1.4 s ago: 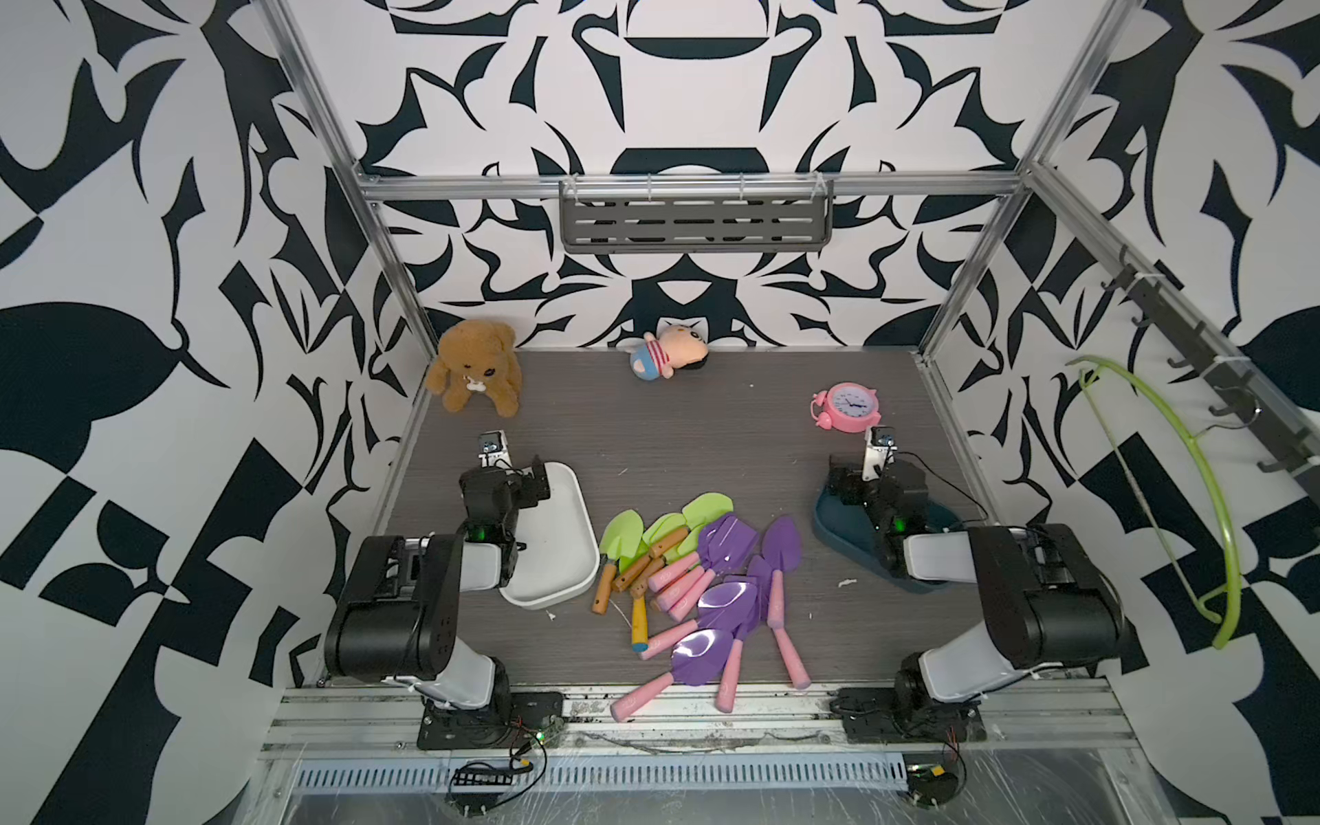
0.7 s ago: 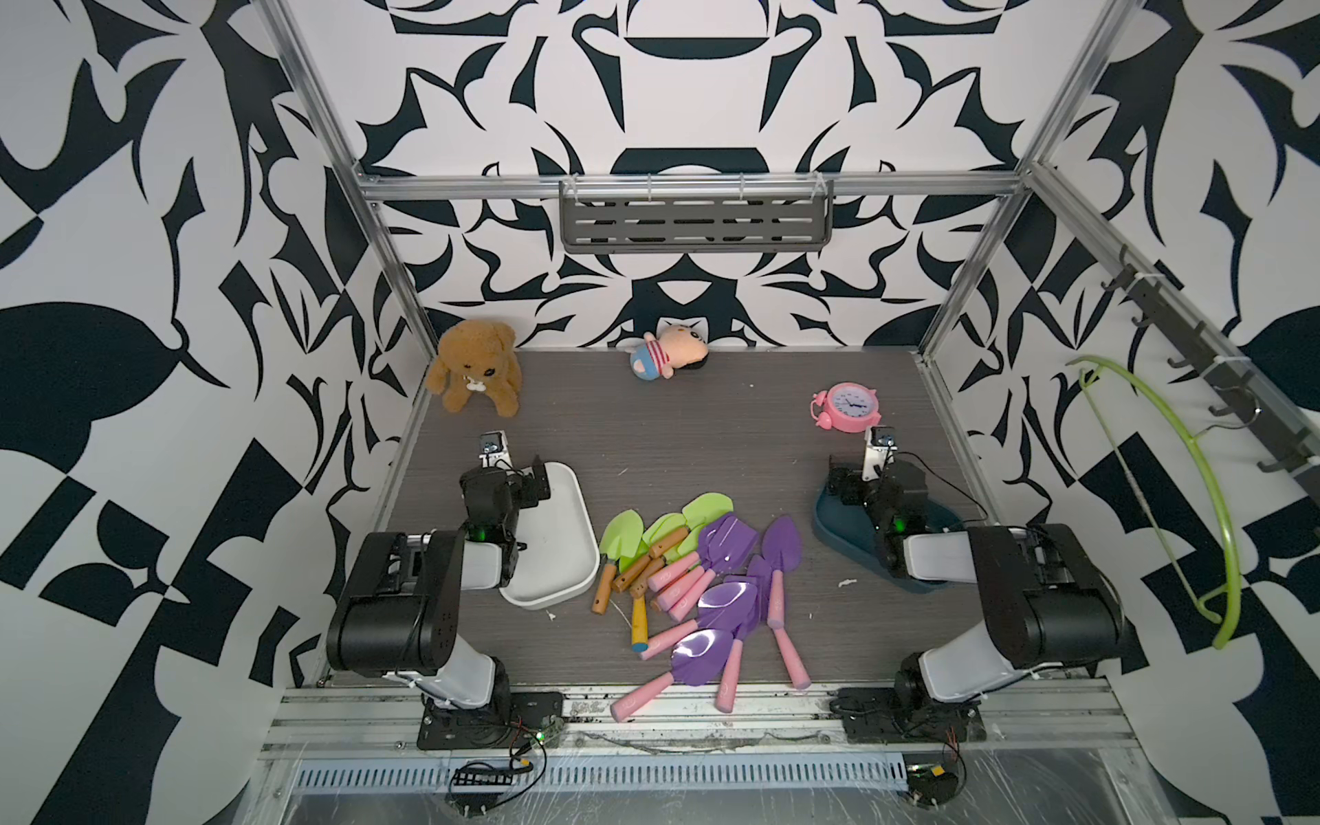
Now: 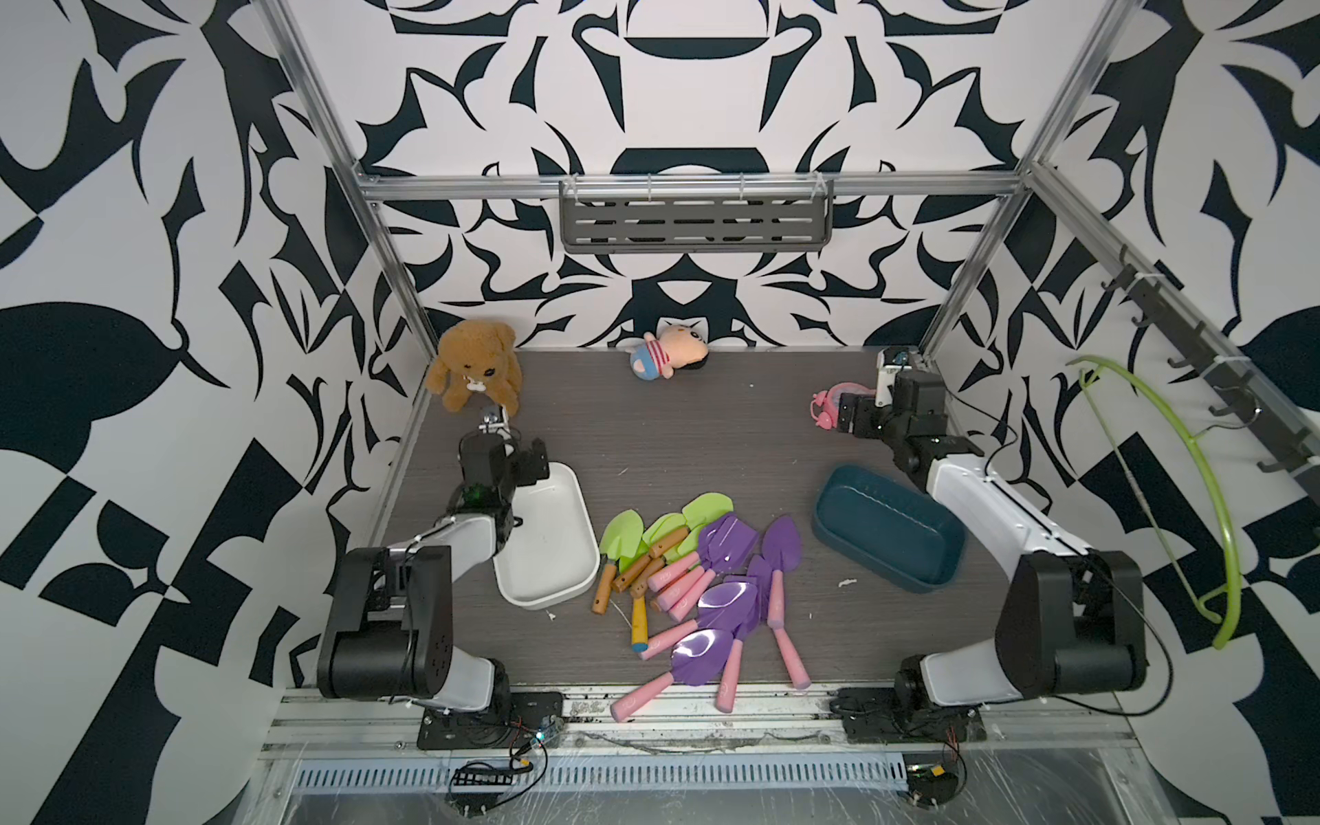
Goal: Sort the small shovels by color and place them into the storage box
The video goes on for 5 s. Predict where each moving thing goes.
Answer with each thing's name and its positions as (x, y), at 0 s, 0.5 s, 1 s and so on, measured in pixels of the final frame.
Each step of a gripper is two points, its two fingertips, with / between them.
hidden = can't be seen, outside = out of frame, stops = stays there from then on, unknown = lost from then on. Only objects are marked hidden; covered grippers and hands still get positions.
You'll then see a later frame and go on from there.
teal storage box: (889, 528) (889, 528) (889, 528) (887, 532) (883, 540) (879, 549) (876, 558) (871, 553) (865, 540) (860, 530) (860, 530)
left gripper: (540, 441)/(547, 472) (561, 445)/(563, 468) (582, 448)/(580, 464) (595, 451)/(590, 463) (598, 454)/(592, 466) (597, 456)/(591, 469) (596, 459)/(590, 471) (598, 461)/(591, 473) (600, 463)/(594, 475) (605, 467)/(598, 480) (615, 478)/(607, 491)
right gripper: (841, 398)/(841, 429) (831, 450)/(837, 469) (821, 501)/(832, 510) (812, 524)/(826, 527) (804, 505)/(817, 509) (804, 514)/(817, 517) (804, 522)/(817, 525) (803, 517)/(815, 519) (800, 503)/(813, 505) (796, 503)/(810, 505) (784, 549)/(803, 553)

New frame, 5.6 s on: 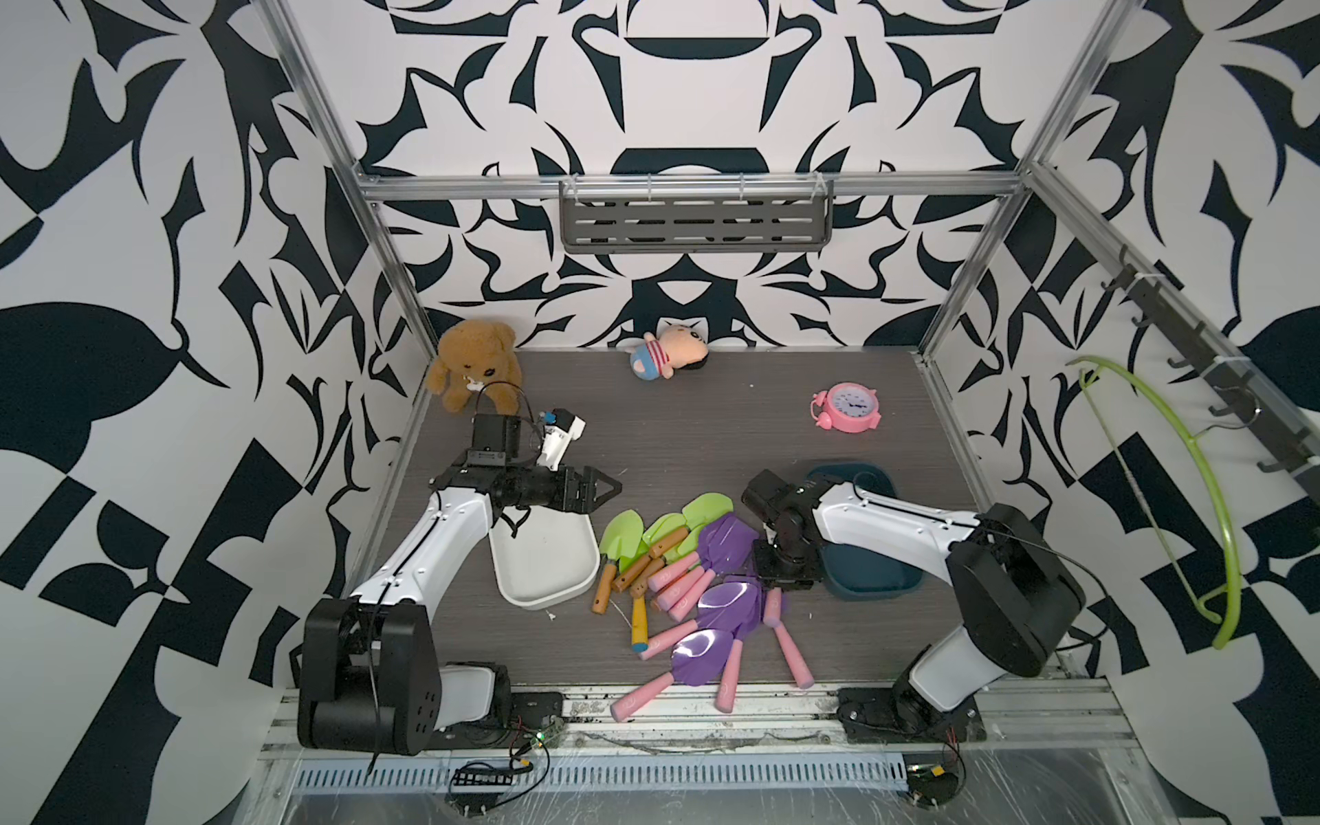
purple pointed shovel: (778, 565) (791, 547) (826, 524) (840, 522) (827, 524) stops
left gripper: (623, 485)/(615, 497) (654, 480)/(644, 493) (678, 483)/(667, 493) (675, 488)/(665, 499) (673, 492)/(662, 503) (665, 492)/(655, 502) (652, 517)/(641, 527) (640, 546)/(627, 558) stops
right gripper: (765, 582)/(786, 584) (783, 561)/(802, 562) (822, 536)/(840, 535) (836, 532)/(854, 530) (821, 536)/(839, 534) (816, 536)/(840, 534) (804, 530)/(828, 530) (778, 587)/(804, 582) (771, 635)/(800, 624) (777, 643)/(798, 636) (792, 630)/(813, 626)

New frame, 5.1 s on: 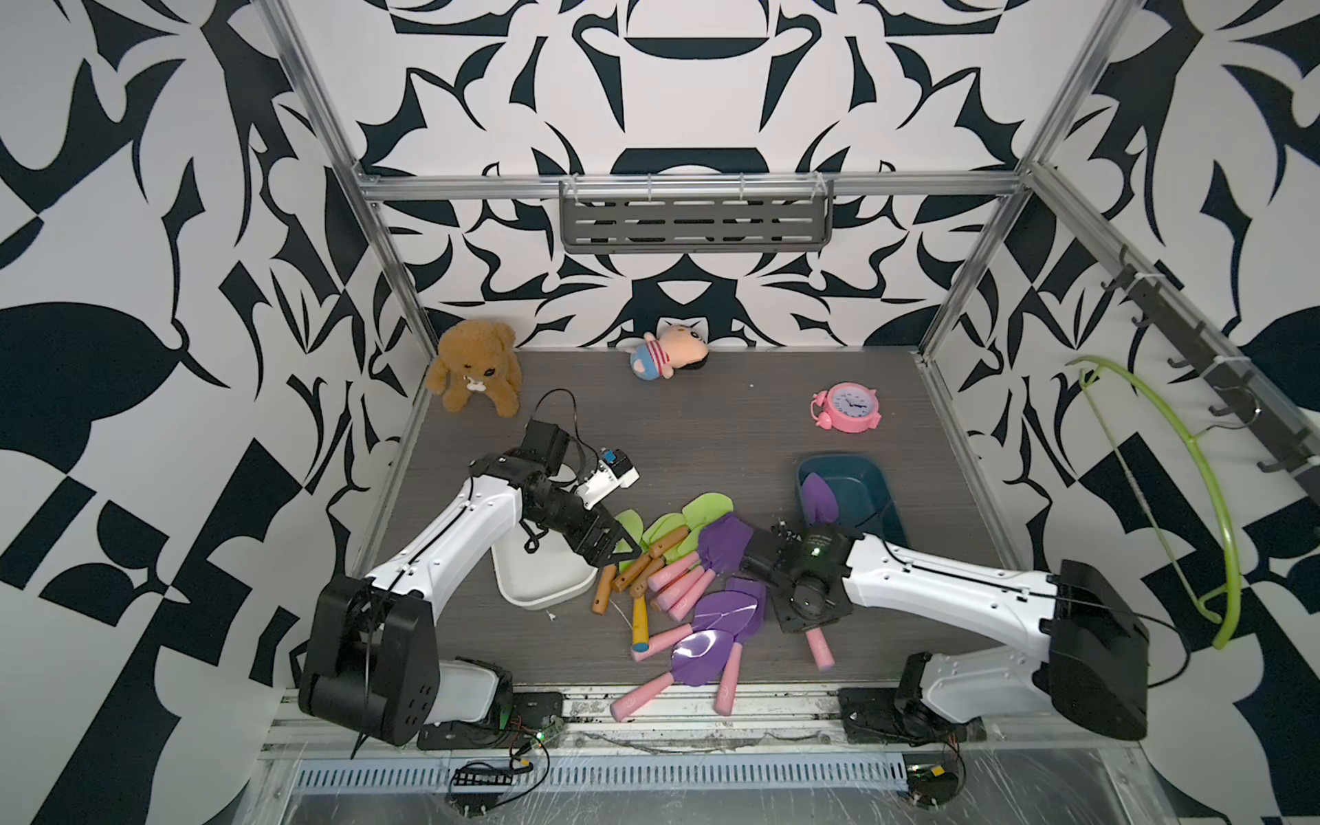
purple shovel with pink handle: (800, 606) (852, 520) (856, 518) (859, 518) (860, 518) (862, 518) (862, 518) (856, 518) stops
right gripper: (796, 627)/(817, 623) (844, 530)/(864, 530) (849, 525)/(869, 524) (851, 522)/(873, 519) (847, 517)/(871, 515) (836, 496)/(853, 502) (803, 499)/(818, 506) (776, 510)/(792, 514) (764, 514)/(779, 520) (756, 519)/(766, 533) (743, 530)/(751, 545)

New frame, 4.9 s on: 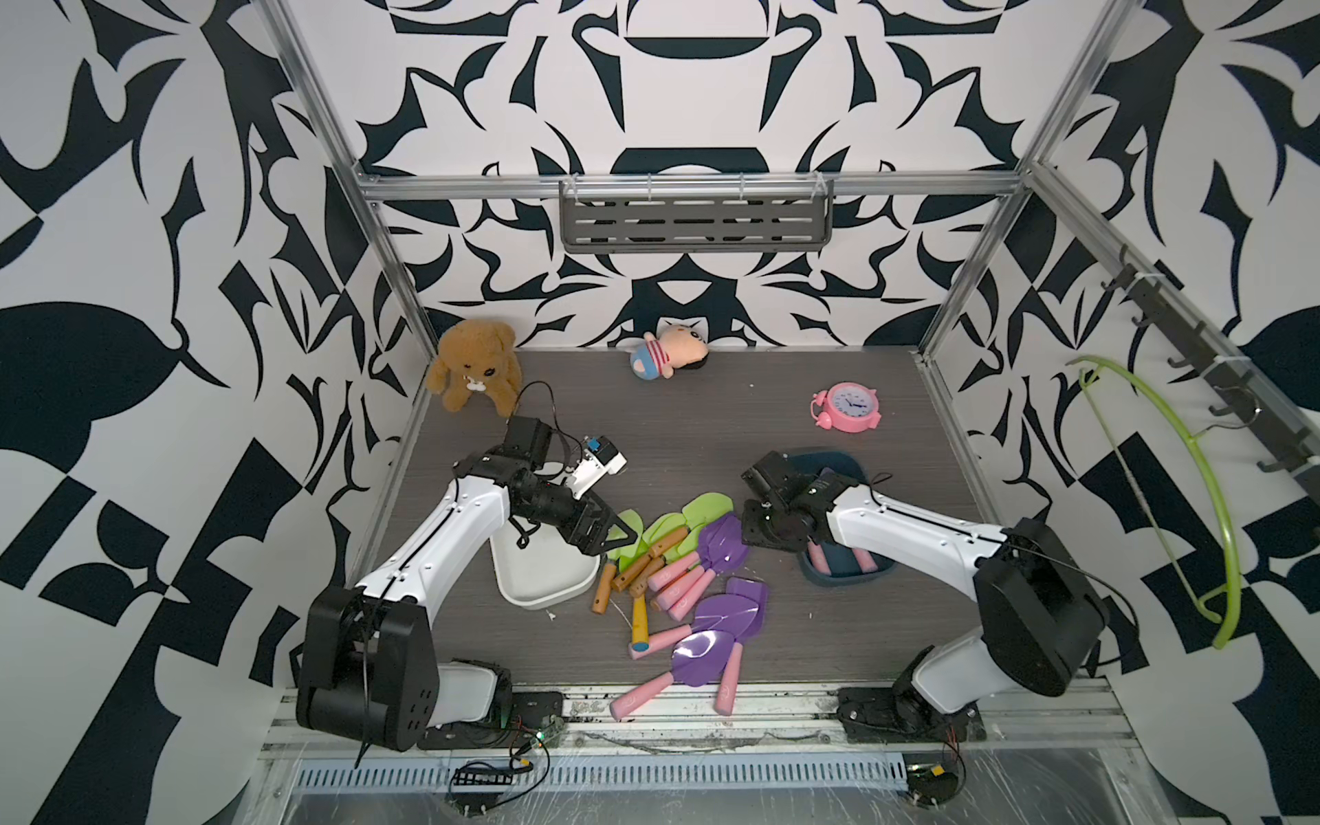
purple square shovel: (714, 561) (714, 563) (714, 566) (718, 567) (725, 564) (709, 557) (689, 567) (687, 557) (683, 526) (711, 518) (739, 510)
purple square shovel: (736, 637) (738, 639) (739, 640) (753, 643) (778, 648) stops
purple pointed shovel: (703, 623) (703, 624) (703, 626) (711, 639) (726, 664) stops
purple pointed shovel: (679, 670) (679, 671) (680, 672) (686, 683) (697, 703) stops
left gripper: (635, 538)/(623, 551) (635, 538)/(623, 551) (635, 538)/(623, 551) (636, 538)/(624, 550) (642, 531)/(630, 543) (667, 514)/(653, 526) (691, 516)/(676, 526) (681, 507)/(672, 516) (666, 483)/(660, 491) (660, 470)/(653, 481) (654, 457)/(646, 470)
right gripper: (742, 530)/(751, 544) (743, 532)/(751, 546) (744, 533)/(751, 548) (745, 531)/(751, 546) (744, 522)/(749, 537) (723, 509)/(735, 530) (695, 507)/(718, 536) (701, 503)/(724, 536) (689, 544)/(709, 561) (715, 538)/(734, 545) (740, 532)/(759, 528)

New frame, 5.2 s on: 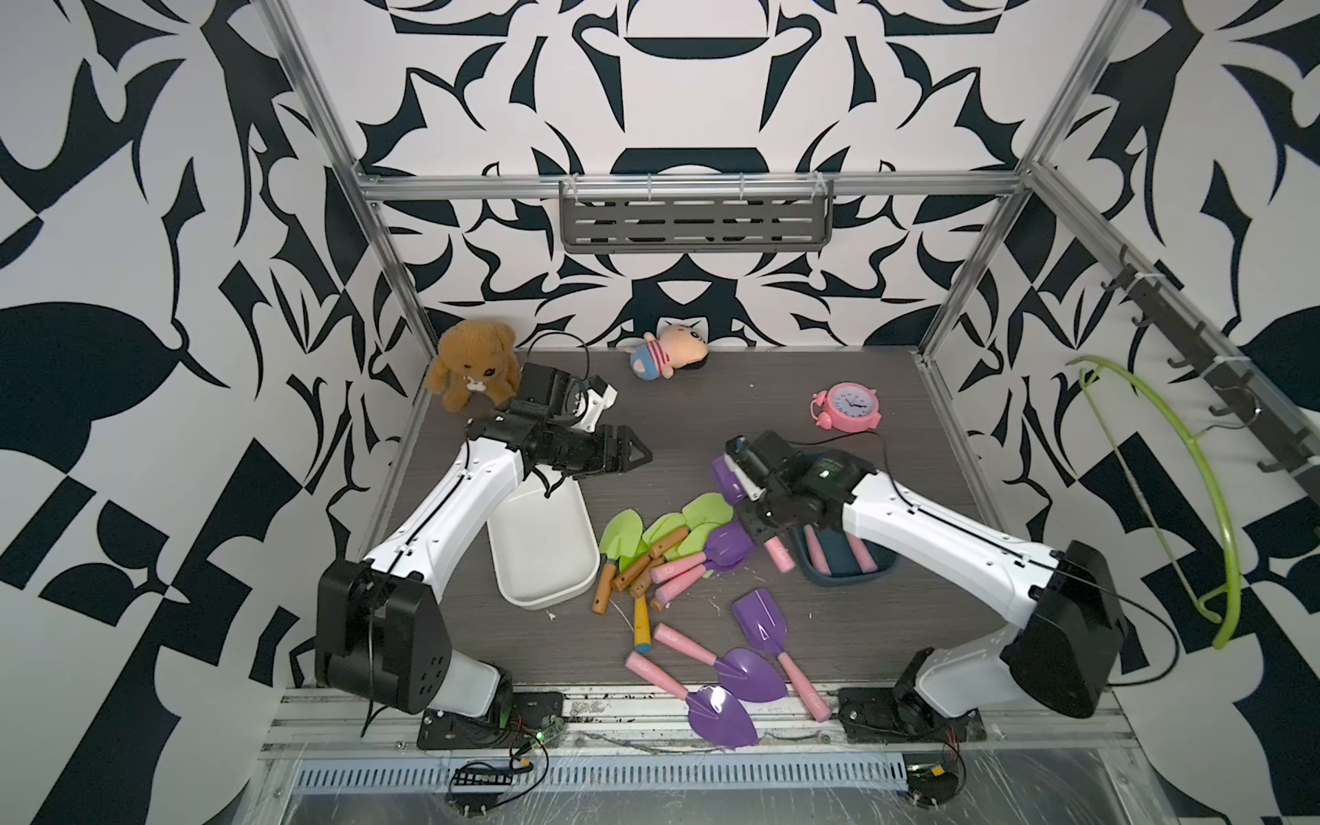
purple square shovel: (751, 507) (804, 509) (816, 514) stops
purple pointed shovel: (726, 664) (726, 664) (726, 664) (726, 664) (726, 664) (728, 663) (732, 662) (736, 607) stops
purple pointed shovel: (697, 703) (697, 703) (697, 703) (697, 703) (697, 703) (703, 698) (714, 689) (719, 618) (700, 542) (674, 464) (674, 459)
left gripper: (652, 452)/(643, 466) (645, 459)/(637, 470) (643, 471)/(633, 482) (649, 528)/(637, 534) (661, 650)/(650, 640) (671, 694)/(667, 676) (679, 685)/(685, 664) (682, 623)/(688, 602) (672, 558)/(671, 542) (658, 493)/(650, 483) (665, 492)/(655, 478)
right gripper: (751, 530)/(769, 522) (802, 518)/(821, 513) (811, 518)/(832, 515) (807, 518)/(829, 518) (798, 513)/(817, 518) (793, 515)/(811, 521) (790, 520)/(808, 526) (790, 520)/(808, 526) (761, 510)/(777, 525) (726, 497)/(738, 524) (673, 485)/(687, 512)

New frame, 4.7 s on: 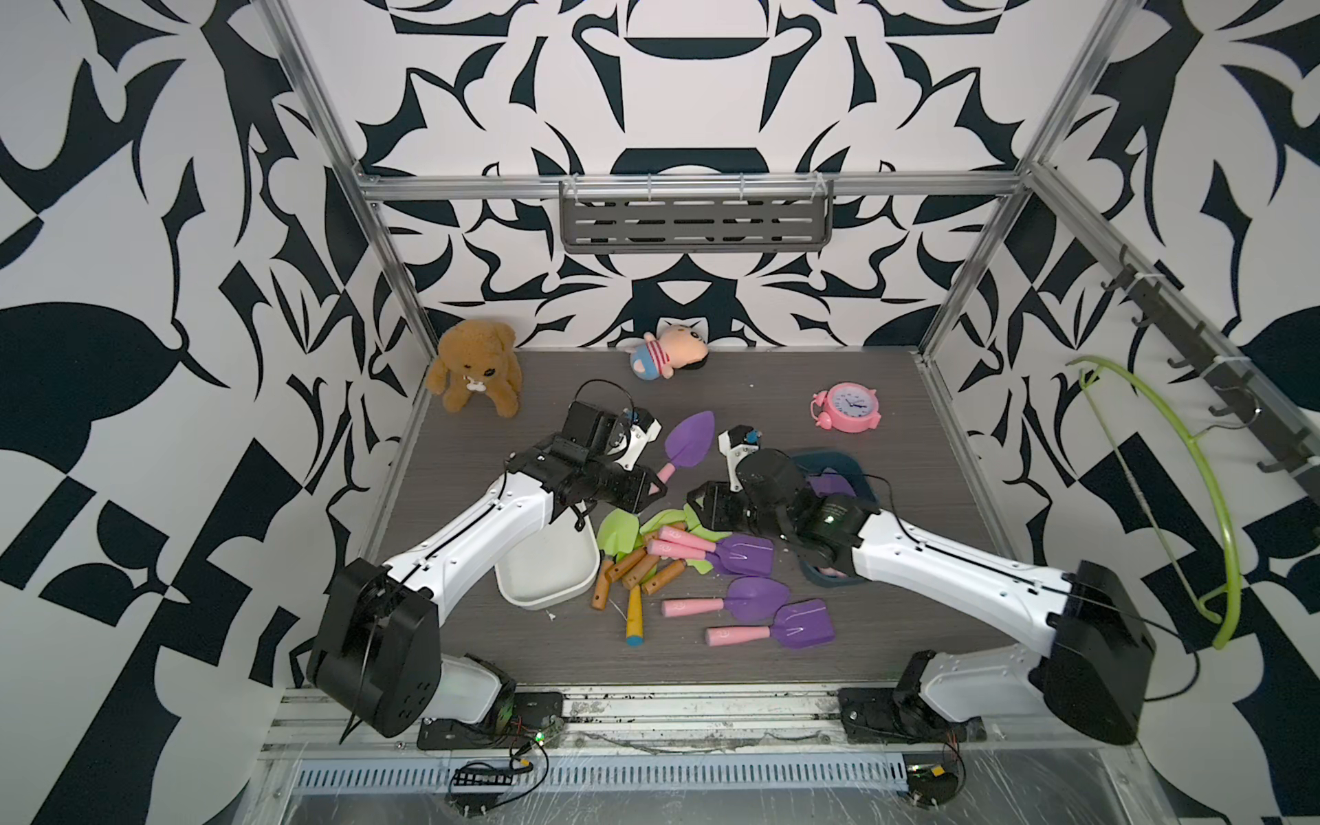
purple pointed shovel: (674, 458) (674, 460) (670, 458) (662, 480) (654, 502) (650, 516) (650, 516) (646, 496) (636, 461) (621, 447) (606, 433)
left gripper: (664, 491)/(654, 478) (666, 493)/(656, 478) (668, 497)/(660, 476) (644, 496)/(633, 480) (621, 495)/(606, 483) (610, 490)/(604, 479) (617, 476)/(628, 467) (619, 465)/(630, 458) (615, 463)/(623, 450) stops
right gripper: (689, 495)/(703, 522) (662, 478)/(676, 505) (666, 468)/(676, 495) (676, 480)/(689, 506) (685, 492)/(702, 517) (688, 502)/(707, 527) (686, 508)/(705, 535) (691, 507)/(712, 536) (683, 497)/(704, 528) (649, 487)/(666, 517) (614, 476)/(628, 506)

